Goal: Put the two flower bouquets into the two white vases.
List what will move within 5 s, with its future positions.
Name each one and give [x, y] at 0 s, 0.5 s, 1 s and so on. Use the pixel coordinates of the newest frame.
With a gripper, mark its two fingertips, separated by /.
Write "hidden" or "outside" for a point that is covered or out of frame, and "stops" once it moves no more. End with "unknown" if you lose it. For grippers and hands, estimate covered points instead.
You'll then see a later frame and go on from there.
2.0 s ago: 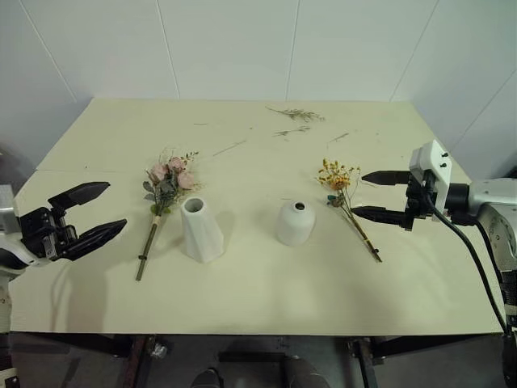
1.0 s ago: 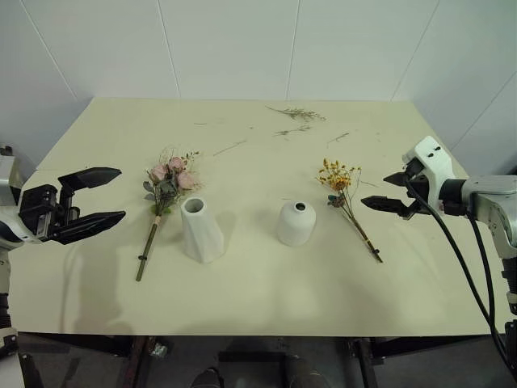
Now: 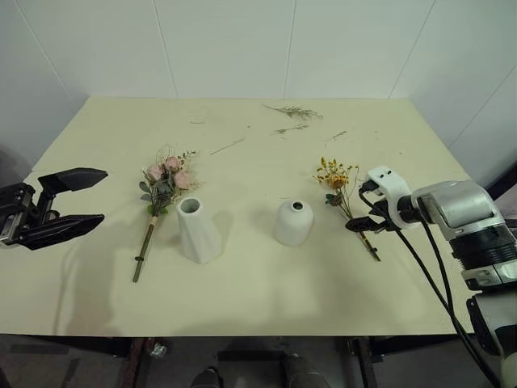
yellow flower bouquet: [343, 199] [343, 199] [342, 176] [354, 74] [320, 81] [302, 89] [299, 97] [294, 108] [307, 121] [307, 127] [305, 132]
left gripper: [108, 174]/[105, 216] [110, 173]/[107, 216] [114, 173]/[110, 216] [125, 169]/[122, 213] [123, 171]/[120, 212] [121, 171]/[119, 213] [120, 171]/[119, 210] [120, 171]/[119, 210] [120, 171]/[119, 210] [122, 171]/[121, 210] [124, 171]/[123, 211]
right gripper: [366, 213]/[345, 226] [350, 220]/[344, 224] [349, 200]/[346, 202] [340, 116]/[336, 120] [307, 135]/[303, 138] [292, 148]/[287, 151] [290, 155]/[285, 158] [286, 163]/[282, 167] [290, 172]/[285, 175] [290, 176]/[286, 179] [291, 180]/[286, 183]

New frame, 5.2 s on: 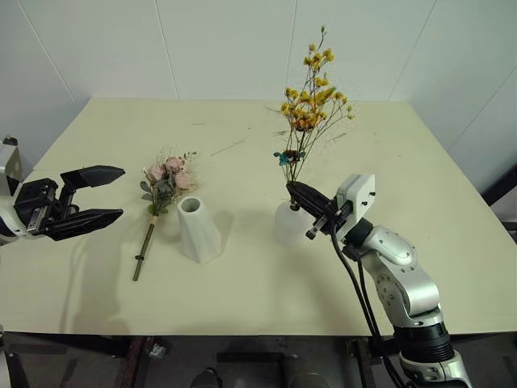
yellow flower bouquet: [305, 134] [305, 143] [305, 154] [297, 156] [292, 157] stops
left gripper: [125, 171]/[124, 211] [126, 171]/[125, 211] [127, 171]/[125, 210] [127, 168]/[127, 208] [131, 168]/[131, 207] [117, 169]/[132, 196] [105, 177]/[133, 191] [128, 190]/[149, 202] [150, 203]/[166, 212] [162, 214]/[173, 220] [161, 218]/[166, 221]
right gripper: [291, 182]/[286, 185] [293, 188]/[288, 191] [294, 196]/[289, 198] [300, 195]/[290, 204] [310, 199]/[292, 226] [324, 199]/[311, 234] [336, 194]/[330, 233] [342, 191]/[336, 228] [347, 188]/[343, 224] [351, 186]/[347, 221] [352, 189]/[347, 224]

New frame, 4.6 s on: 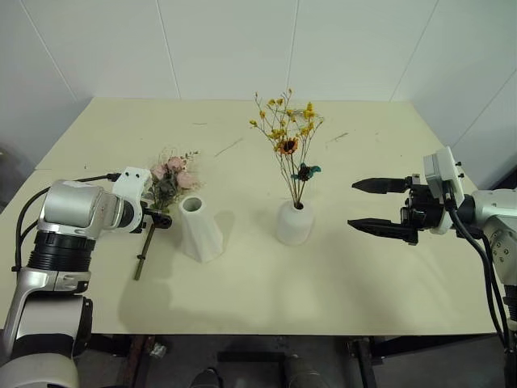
pink rose bouquet: [162, 200] [165, 200] [165, 120] [168, 53] [142, 48] [153, 57] [159, 63] [167, 73] [180, 88] [205, 96] [221, 100]
left gripper: [161, 215]/[172, 221] [162, 218]/[165, 221] [165, 158]/[169, 160] [184, 101]/[190, 104] [166, 83]/[171, 86] [176, 92]/[183, 95] [176, 104]/[183, 107] [183, 118]/[189, 121] [184, 134]/[196, 143] [193, 144]/[202, 162] [202, 150]/[210, 172]
right gripper: [351, 186]/[347, 221] [352, 189]/[347, 225] [356, 191]/[351, 226] [361, 189]/[354, 226] [360, 189]/[355, 227] [356, 180]/[362, 227] [352, 190]/[356, 232] [350, 192]/[352, 234] [349, 192]/[350, 234] [348, 192]/[348, 233] [346, 192]/[346, 232]

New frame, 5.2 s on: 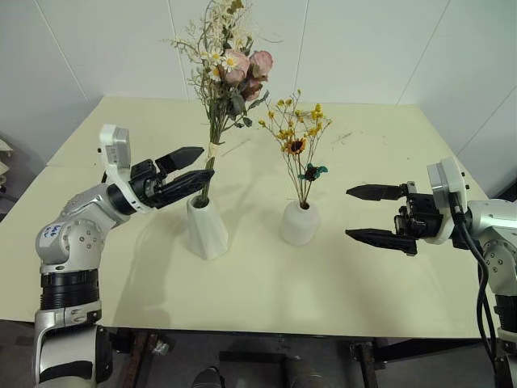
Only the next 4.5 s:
pink rose bouquet: [221, 100] [221, 100] [230, 102] [223, 92] [220, 96] [223, 107] [223, 120] [214, 131] [205, 141] [197, 145]
left gripper: [204, 150]/[215, 171] [212, 144]/[229, 158] [220, 145]/[227, 150] [213, 141]/[221, 146] [212, 149]/[219, 154] [213, 161]/[221, 165] [212, 168]/[222, 175] [203, 168]/[218, 183] [194, 168]/[215, 190] [184, 170]/[205, 196]
right gripper: [346, 192]/[345, 231] [344, 191]/[343, 230] [344, 190]/[341, 230] [343, 191]/[338, 231] stops

